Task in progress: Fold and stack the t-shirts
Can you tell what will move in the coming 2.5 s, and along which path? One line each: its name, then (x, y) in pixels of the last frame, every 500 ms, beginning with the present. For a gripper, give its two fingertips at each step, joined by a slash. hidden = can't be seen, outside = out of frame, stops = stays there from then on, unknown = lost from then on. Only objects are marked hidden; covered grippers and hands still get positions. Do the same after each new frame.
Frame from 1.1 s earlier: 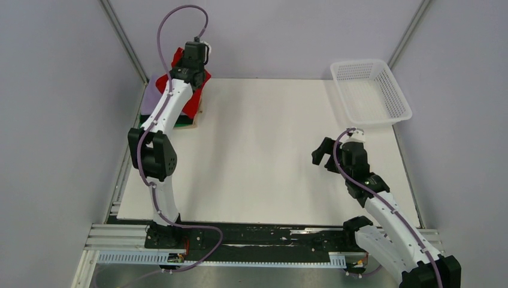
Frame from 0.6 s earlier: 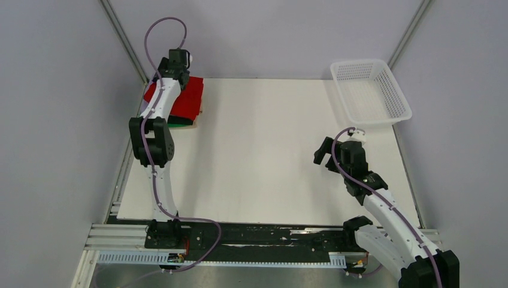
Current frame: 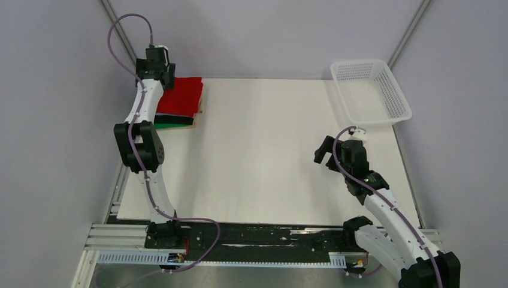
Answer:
robot's left gripper: (141, 83)/(163, 85) (149, 72)/(169, 69) (159, 82)/(176, 80) (158, 82)/(175, 78) (159, 83)/(178, 76) (180, 142)/(200, 138)
robot's right gripper: (317, 152)/(339, 159) (318, 150)/(340, 158) (322, 147)/(344, 155) (324, 146)/(347, 154) (329, 143)/(351, 152) (329, 147)/(350, 157)

